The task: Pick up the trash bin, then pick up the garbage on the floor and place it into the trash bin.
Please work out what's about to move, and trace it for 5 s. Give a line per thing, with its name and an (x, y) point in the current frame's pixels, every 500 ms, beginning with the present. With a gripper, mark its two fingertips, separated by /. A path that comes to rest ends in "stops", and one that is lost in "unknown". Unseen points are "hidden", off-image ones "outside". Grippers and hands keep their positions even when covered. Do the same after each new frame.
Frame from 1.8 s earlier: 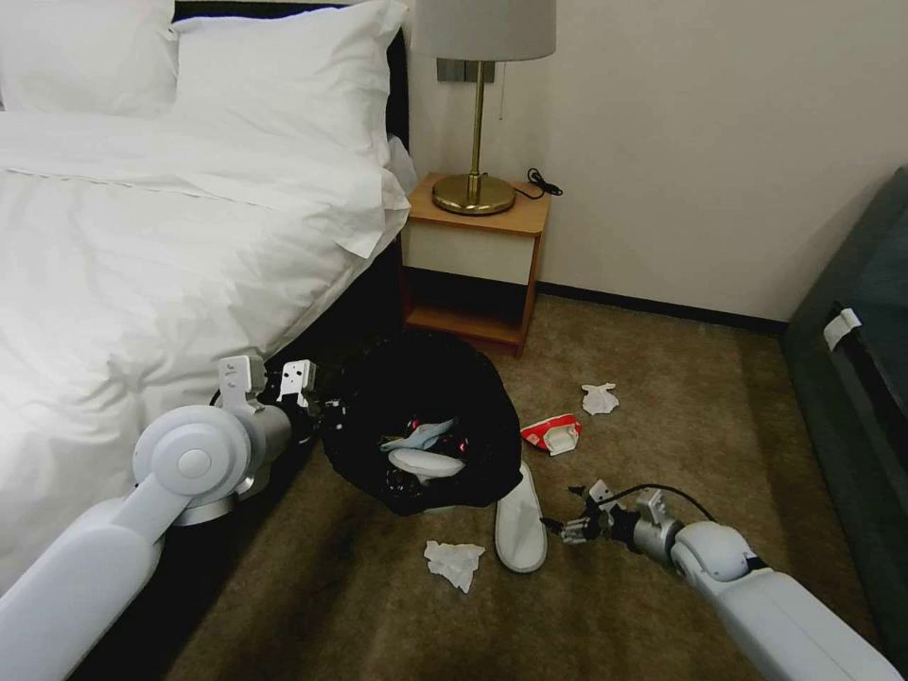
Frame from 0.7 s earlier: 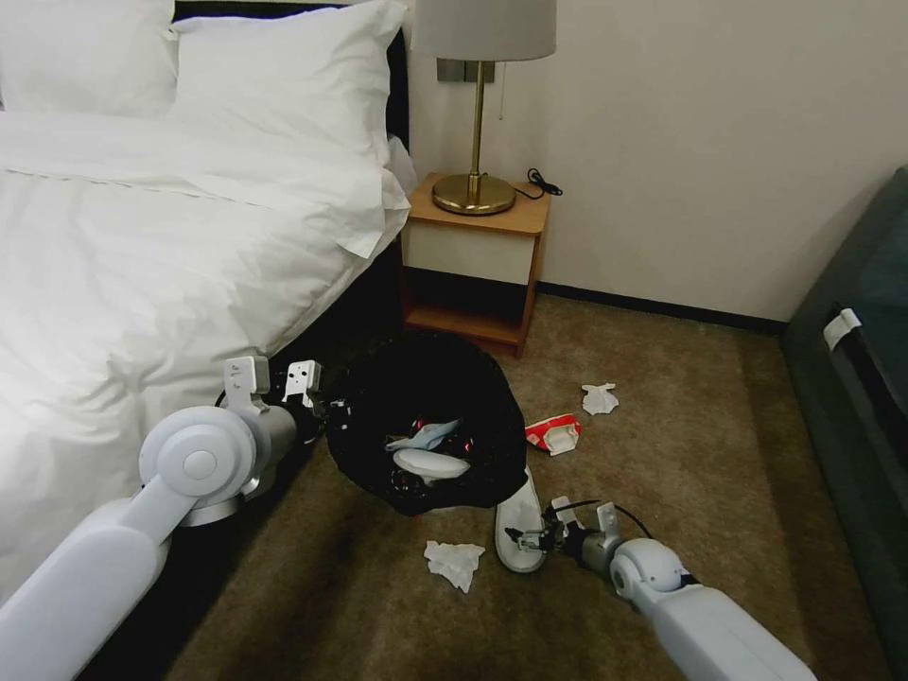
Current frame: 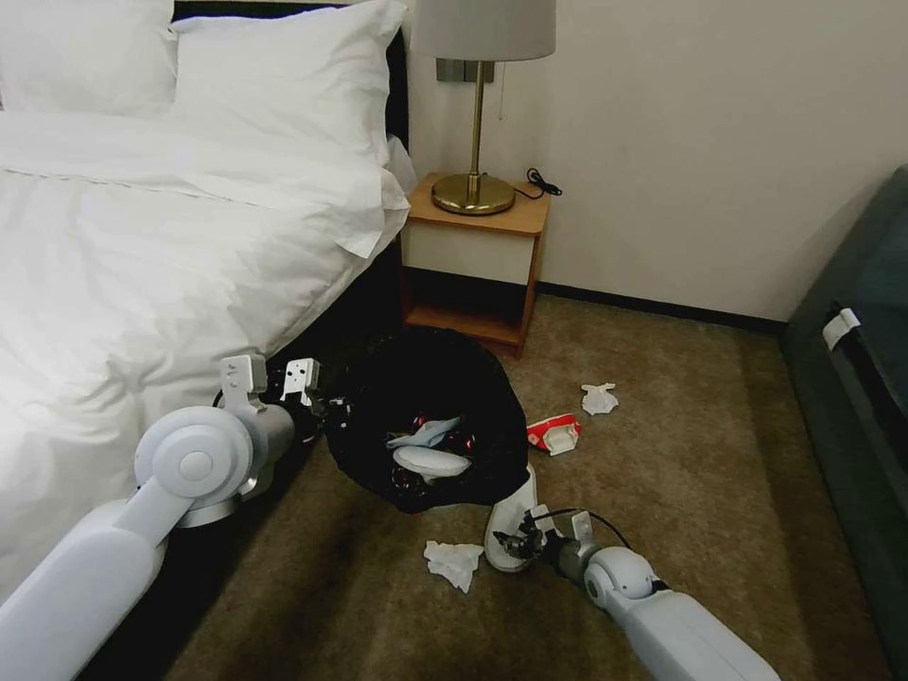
trash bin with black liner: (428, 420) (424, 416) (418, 410) (415, 419) (412, 427) (416, 435) (430, 441) (444, 447) (457, 447) (467, 438) (472, 432)
white slipper: (511, 512) (502, 511) (519, 488) (553, 439) (587, 391) (587, 354) (536, 333) (486, 313) (450, 317) (437, 356) (434, 376)
robot's left gripper: (357, 404)/(357, 404) (353, 401)/(353, 401) (347, 397)/(347, 397) (345, 412)/(345, 412) (337, 417)/(337, 416) (339, 424)/(339, 424) (345, 444)/(345, 444) (365, 443)/(366, 443) (392, 426)/(393, 426) (397, 421)/(398, 421) (401, 414)/(402, 414)
robot's right gripper: (517, 527)/(496, 535) (505, 529)/(504, 529) (525, 506)/(525, 506) (579, 451)/(579, 451) (603, 408)/(603, 408) (617, 339)/(617, 339) (581, 276)/(581, 276) (502, 318)/(502, 318) (455, 363)/(454, 363) (457, 371)/(456, 372) (483, 351)/(455, 379)

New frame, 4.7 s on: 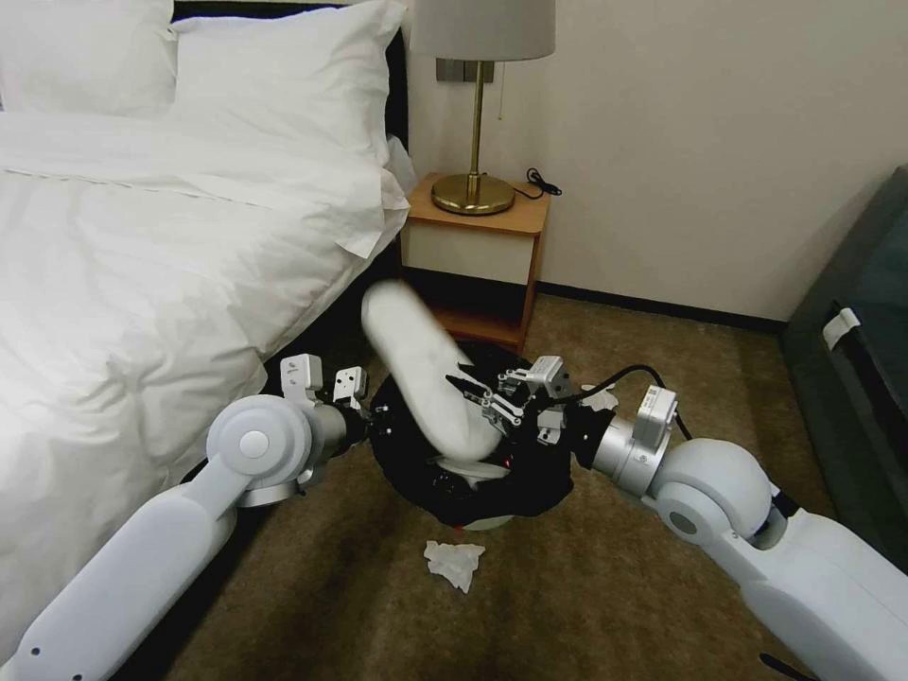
trash bin with black liner: (471, 434) (473, 430) (476, 426) (478, 421) (477, 420) (477, 421) (471, 432) (448, 433) (446, 411) (459, 398) (471, 399)
white slipper: (431, 372) (436, 379) (440, 386) (444, 393) (444, 393) (444, 395) (436, 404) (414, 406) (411, 386) (424, 371) (435, 371)
robot's left gripper: (399, 419)/(399, 418) (403, 416)/(403, 416) (402, 411)/(402, 411) (407, 402)/(408, 402) (408, 399)/(409, 399) (403, 399)/(403, 399) (395, 419)/(395, 418) (371, 417)/(372, 417) (371, 399)/(372, 399) (392, 378)/(393, 378) (401, 384)/(401, 384)
robot's right gripper: (463, 368)/(453, 380) (505, 330)/(463, 369) (497, 367)/(449, 402) (463, 398)/(413, 428) (479, 387)/(429, 411) (494, 337)/(441, 361) (575, 269)/(519, 293) (618, 335)/(565, 350) (618, 392)/(575, 408) (580, 476)/(553, 507) (553, 513)/(539, 554)

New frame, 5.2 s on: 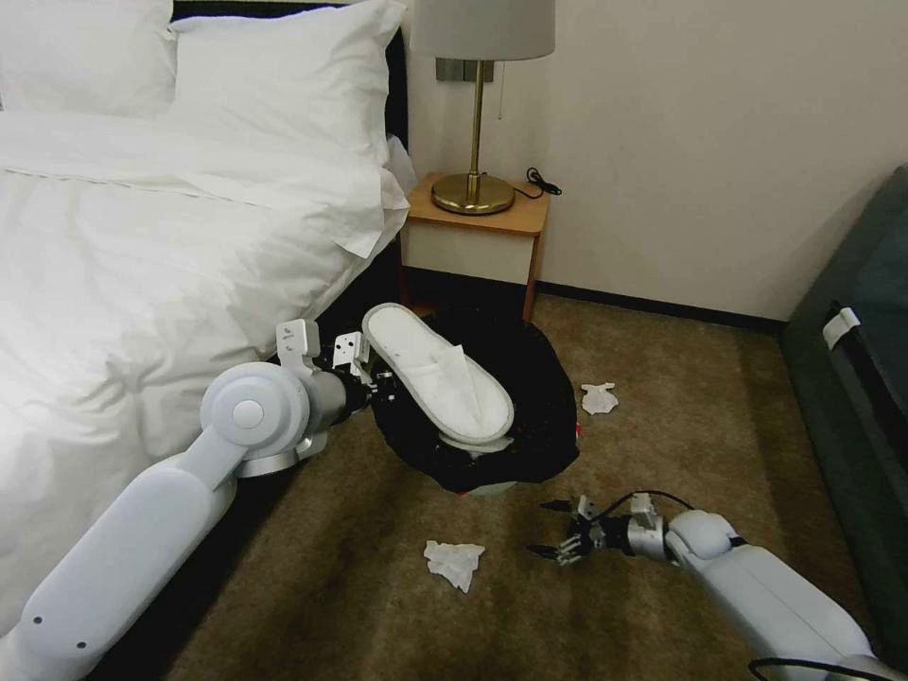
trash bin with black liner: (475, 402) (477, 388) (479, 374) (482, 362) (485, 359) (487, 356) (481, 362) (471, 376) (466, 400) (461, 423) (468, 422)
white slipper: (438, 373) (440, 360) (441, 348) (443, 336) (446, 333) (448, 330) (442, 336) (434, 351) (432, 373) (430, 396) (439, 395)
crumpled white tissue: (454, 565) (454, 565) (454, 565) (454, 565) (451, 564) (455, 556) (497, 520) (546, 462) (537, 375) (528, 288) (494, 349)
robot's left gripper: (401, 385)/(401, 385) (396, 373)/(397, 372) (402, 356)/(403, 355) (406, 351)/(407, 351) (409, 349)/(409, 349) (411, 345)/(412, 345) (406, 344)/(406, 344) (391, 368)/(391, 368) (385, 404)/(385, 404) (391, 404)/(392, 404) (401, 400)/(402, 400)
robot's right gripper: (543, 507)/(530, 548) (494, 511)/(480, 551) (472, 531)/(457, 572) (474, 540)/(459, 580) (469, 554)/(461, 575) (469, 561)/(469, 561) (511, 506)/(511, 506) (573, 469)/(573, 469) (612, 322)/(611, 322) (546, 301)/(546, 301) (512, 359)/(512, 359)

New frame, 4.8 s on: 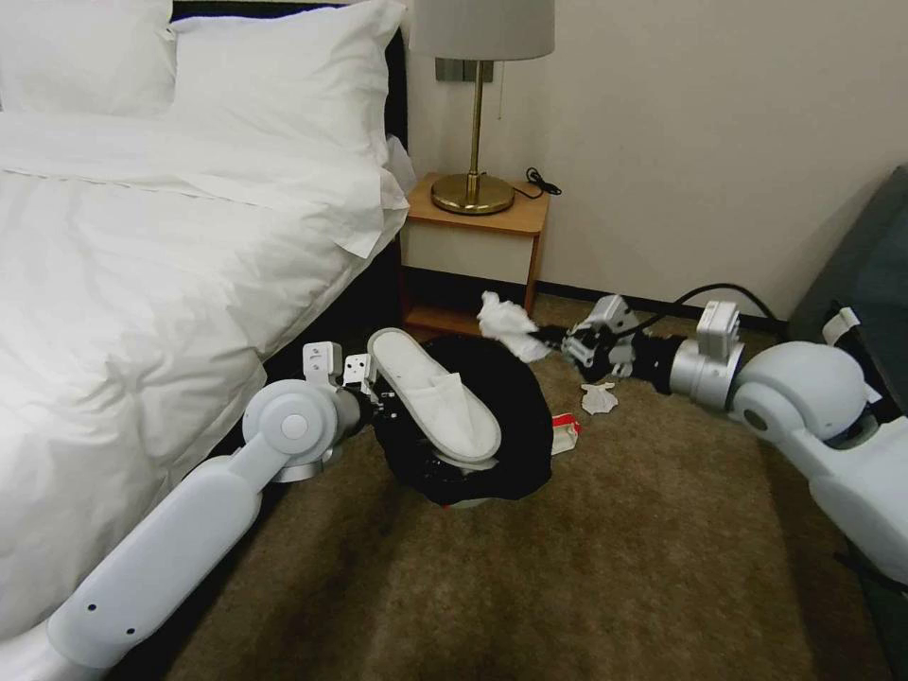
trash bin with black liner: (464, 423) (475, 420) (485, 416) (490, 416) (478, 410) (466, 408) (448, 425) (435, 437) (430, 442) (428, 448) (429, 451)
white slipper: (434, 396) (445, 394) (454, 387) (458, 383) (460, 399) (455, 407) (438, 423) (426, 435) (422, 441) (419, 447) (420, 450)
crumpled white tissue: (511, 325) (468, 384) (454, 404) (470, 402) (476, 411) (471, 414) (454, 431) (441, 444) (438, 449) (436, 454) (437, 457)
robot's left gripper: (397, 402)/(398, 402) (406, 400)/(407, 400) (415, 395)/(416, 395) (421, 396)/(421, 395) (407, 389)/(407, 389) (400, 392)/(400, 392) (377, 411)/(378, 411) (365, 423)/(366, 423) (361, 429)/(362, 429) (353, 435)/(354, 435) (357, 439)/(358, 439)
robot's right gripper: (528, 339)/(528, 339) (487, 385)/(487, 385) (472, 418)/(472, 418) (484, 412)/(484, 412) (499, 378)/(485, 400) (548, 308)/(505, 349) (584, 290)/(530, 305) (613, 334)/(557, 344) (662, 362)/(601, 368) (686, 374)/(621, 380) (685, 376)/(620, 382)

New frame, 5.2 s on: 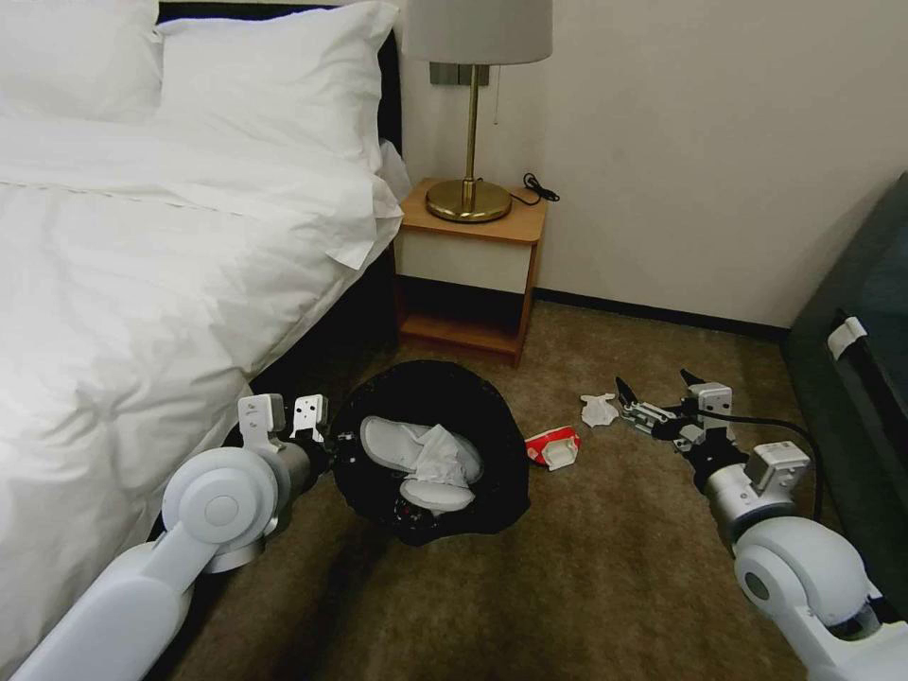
trash bin with black liner: (430, 451) (428, 448) (424, 431) (422, 415) (425, 400) (438, 386) (468, 364) (466, 367) stops
white slipper: (421, 450) (420, 447) (416, 431) (413, 416) (414, 403) (426, 390) (455, 365) (453, 369) stops
crumpled white tissue: (438, 457) (437, 454) (433, 438) (431, 421) (431, 406) (443, 395) (471, 374) (468, 376) stops
red and white paper wrapper: (550, 447) (535, 457) (542, 474) (543, 494) (545, 508) stops
robot's left gripper: (358, 437)/(359, 437) (357, 434)/(358, 434) (354, 419)/(354, 419) (352, 405)/(352, 405) (351, 394)/(351, 394) (365, 378)/(366, 378) (402, 351)/(403, 351) (404, 357)/(405, 357) (393, 364)/(393, 364) stops
robot's right gripper: (683, 375)/(618, 381) (676, 380)/(612, 388) (666, 388)/(603, 397) (661, 397)/(599, 406) (660, 426)/(607, 433) (632, 448)/(600, 472) (626, 490)/(604, 520) (603, 499)/(586, 535) (561, 492)/(549, 530) (560, 495)/(549, 532) (560, 481)/(548, 519)

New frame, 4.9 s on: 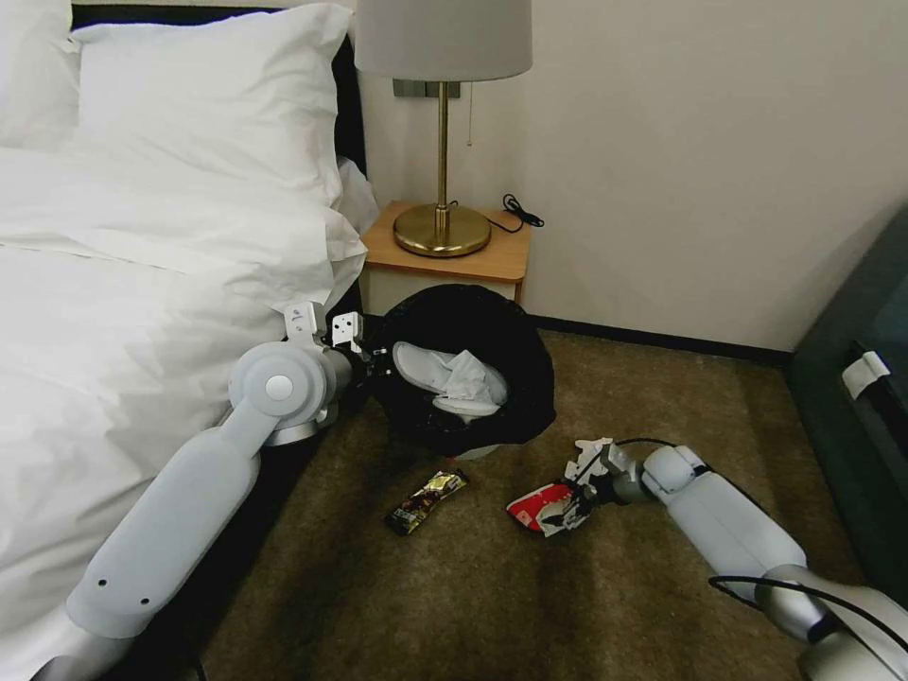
trash bin with black liner: (464, 372) (465, 373) (468, 373) (468, 370) (468, 372) (455, 394) (456, 400) (464, 398) (471, 396) stops
white slipper: (450, 375) (451, 376) (454, 376) (454, 372) (454, 375) (443, 395) (445, 401) (452, 399) stops
crumpled white tissue: (465, 380) (467, 382) (470, 382) (470, 378) (470, 381) (458, 401) (459, 407) (466, 405) stops
red and white paper wrapper: (545, 508) (543, 508) (543, 504) (548, 498) (576, 499) (618, 444) (585, 323) (522, 304) (475, 334) (467, 359) (466, 374)
robot's left gripper: (391, 361)/(392, 361) (393, 362)/(393, 362) (395, 362)/(396, 362) (396, 359)/(396, 359) (395, 361)/(396, 361) (382, 386)/(382, 386) (383, 389)/(384, 389) (398, 384)/(398, 383) (403, 382)/(404, 382) stops
robot's right gripper: (557, 484)/(545, 522) (553, 485)/(545, 525) (560, 486)/(550, 524) (553, 494)/(546, 514) (563, 503)/(563, 503) (609, 442)/(609, 442) (586, 292)/(586, 292) (495, 300)/(494, 301) (470, 335)/(465, 340) (490, 319)/(464, 344) (504, 308)/(466, 344)

